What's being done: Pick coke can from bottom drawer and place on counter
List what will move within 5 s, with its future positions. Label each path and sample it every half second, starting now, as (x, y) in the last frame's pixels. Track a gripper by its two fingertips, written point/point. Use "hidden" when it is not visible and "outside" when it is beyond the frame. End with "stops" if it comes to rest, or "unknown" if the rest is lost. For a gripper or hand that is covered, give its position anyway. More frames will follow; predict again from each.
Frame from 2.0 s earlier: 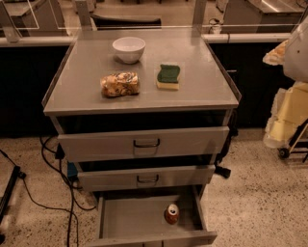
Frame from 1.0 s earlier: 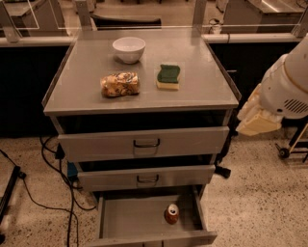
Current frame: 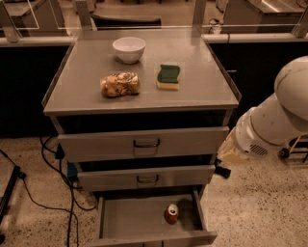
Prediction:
robot gripper: (218, 157)/(220, 151) (219, 173)/(221, 165) (217, 188)/(219, 180) (214, 201)/(216, 194) (213, 205)/(215, 198) (212, 207)/(215, 200) (208, 209)/(210, 203) (203, 211)/(205, 206) (200, 213)/(203, 207) (198, 214)/(200, 209) (194, 217)/(197, 208)

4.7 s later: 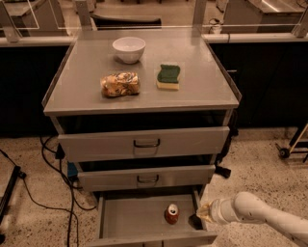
robot gripper: (197, 215)/(199, 209) (193, 218)/(195, 207) (188, 222)/(191, 204) (184, 224)/(188, 201) (180, 223)/(186, 199) (177, 223)/(183, 198) (176, 224)/(181, 199) (174, 225)/(179, 200) (172, 225)/(177, 201) (170, 225)/(175, 201) (167, 223)/(172, 203)

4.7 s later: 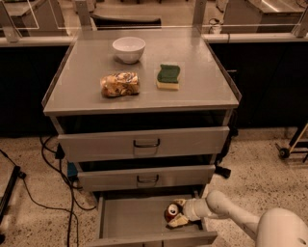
red coke can: (172, 214) (170, 215) (170, 215) (171, 215) (174, 214) (177, 206) (180, 198) (180, 197) (183, 190) (187, 179) (190, 163)
robot gripper: (168, 224)/(174, 201) (166, 223)/(171, 204) (166, 221)/(170, 205) (167, 221)/(171, 205) (170, 220)/(174, 203) (174, 212)/(175, 195) (178, 204)/(177, 187) (177, 203)/(177, 185) (180, 197)/(178, 178) (183, 186)/(181, 166) (186, 170)/(183, 149)

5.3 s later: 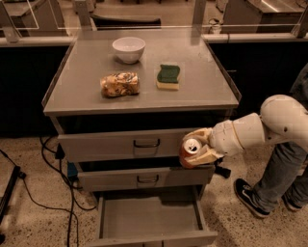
red coke can: (191, 153) (192, 142) (197, 129) (202, 112) (199, 108) (197, 98) (196, 85) (196, 80) (195, 80) (193, 81) (192, 82)
robot gripper: (186, 160)/(184, 139) (188, 148)/(185, 127) (192, 133)/(191, 112) (198, 115)/(195, 94) (195, 109)/(193, 89) (191, 99)/(191, 79) (190, 84)/(191, 66) (189, 79)/(191, 62) (188, 78)/(190, 62) (186, 78)/(189, 62) (185, 80)/(188, 64)

